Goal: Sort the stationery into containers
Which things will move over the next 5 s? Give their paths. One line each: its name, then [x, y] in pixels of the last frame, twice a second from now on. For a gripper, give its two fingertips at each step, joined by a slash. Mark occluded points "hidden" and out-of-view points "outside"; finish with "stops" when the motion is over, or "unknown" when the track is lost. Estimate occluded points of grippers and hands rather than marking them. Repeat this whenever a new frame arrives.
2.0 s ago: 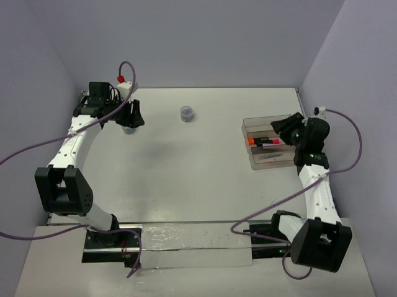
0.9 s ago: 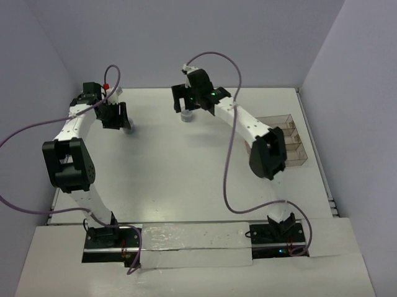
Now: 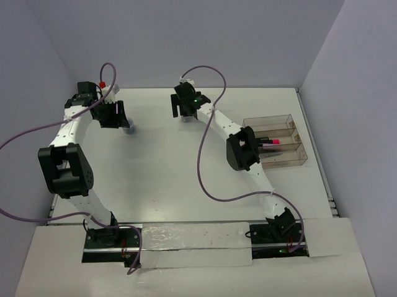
small clear jar of paper clips: [187, 114] [187, 114] [187, 114] [187, 114] [192, 111] [270, 106] [274, 120] [278, 126] stops
robot's left gripper: [119, 127]/[129, 126] [118, 128]/[128, 126] [113, 121]/[124, 120] [109, 120]/[121, 119] [109, 121]/[120, 120] [112, 123]/[122, 122] [112, 125]/[122, 124] [111, 125]/[121, 124] [110, 125]/[121, 124] [107, 129]/[124, 128] [117, 132]/[134, 135]
robot's right gripper: [178, 114]/[195, 111] [181, 112]/[196, 111] [182, 113]/[194, 112] [182, 114]/[194, 113] [188, 109]/[201, 108] [268, 102]/[280, 109] [271, 115]/[282, 122] [274, 123]/[285, 131] [275, 124]/[285, 132] [272, 115]/[289, 124] [246, 92]/[266, 98]

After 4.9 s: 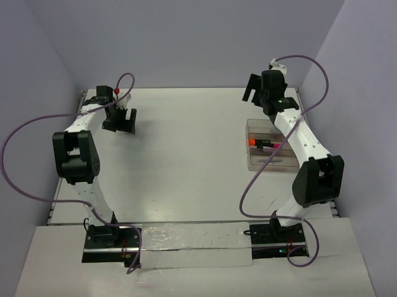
small clear jar of paper clips: [128, 126] [128, 126] [128, 126] [128, 126] hidden hidden [138, 123] [140, 125] [142, 129] stops
robot's left gripper: [116, 131]/[134, 133] [117, 132]/[134, 133] [122, 129]/[136, 130] [125, 131]/[136, 132] [126, 130]/[137, 130] [126, 129]/[137, 131] [130, 129]/[140, 133] [135, 122]/[142, 132] [136, 127]/[143, 138] stops
robot's right gripper: [249, 95]/[268, 100] [243, 93]/[263, 97] [244, 92]/[265, 97] [245, 92]/[265, 96] [245, 92]/[266, 97] [243, 95]/[263, 99] [222, 110]/[239, 107] [180, 114]/[191, 113] [141, 124]/[151, 128] [140, 126]/[148, 131] [140, 126]/[146, 131]

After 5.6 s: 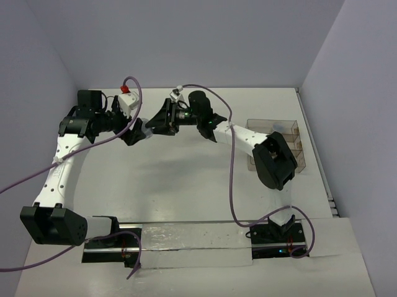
small clear jar of paper clips: [145, 128] [234, 108] [256, 124] [259, 125] [260, 126] [259, 126] [258, 126] [258, 126] [258, 126] [256, 126] [226, 125]
robot's right gripper: [146, 125]/[152, 131] [235, 107]/[239, 115] [257, 121]/[262, 130] [259, 122]/[265, 130] [259, 122]/[265, 130] [260, 121]/[269, 130] [261, 121]/[270, 129] [252, 114]/[265, 120] [252, 123]/[266, 128] [253, 126]/[264, 130] [257, 115]/[268, 119]

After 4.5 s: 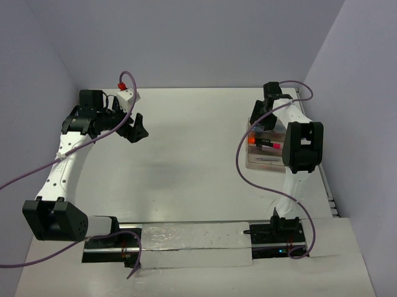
small clear jar of paper clips: [258, 126] [228, 125] [198, 123] [172, 129] [158, 125] [158, 119] [157, 113] [157, 111] [156, 110] [155, 116] [153, 123]
robot's left gripper: [134, 122]/[148, 133] [134, 122]/[148, 133] [135, 122]/[148, 136] [147, 133]/[156, 150] [149, 121]/[159, 139] [148, 108]/[160, 126] [150, 109]/[163, 126] [152, 110]/[163, 123] [154, 109]/[161, 117] [155, 110]/[162, 119] [151, 119]/[158, 129]
robot's right gripper: [252, 126]/[264, 130] [257, 117]/[267, 121] [197, 122]/[206, 122] [166, 133]/[169, 136] [161, 121]/[160, 130] [162, 114]/[160, 123] [161, 110]/[159, 119] [161, 108]/[158, 118] [160, 107]/[157, 117] [162, 105]/[157, 121] [168, 106]/[173, 115]

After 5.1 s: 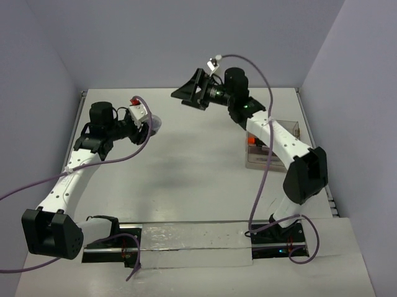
small clear jar of paper clips: [153, 124] [148, 127] [151, 127] [153, 126] [154, 125] [205, 116] [260, 112] [259, 119] [258, 126] stops
robot's left gripper: [149, 122]/[155, 132] [144, 125]/[151, 135] [147, 127]/[154, 136] [148, 125]/[155, 134] [146, 121]/[158, 135] [144, 120]/[157, 134] [130, 123]/[147, 135] [126, 125]/[144, 135] [125, 125]/[143, 135] [124, 126]/[142, 135] [116, 125]/[135, 132]
robot's right gripper: [171, 95]/[181, 102] [153, 114]/[170, 115] [145, 129]/[161, 127] [143, 129]/[155, 128] [144, 129]/[156, 128] [189, 118]/[201, 120] [256, 108]/[269, 113] [254, 117]/[267, 121] [252, 124]/[265, 128] [249, 123]/[266, 129] [255, 106]/[274, 112]

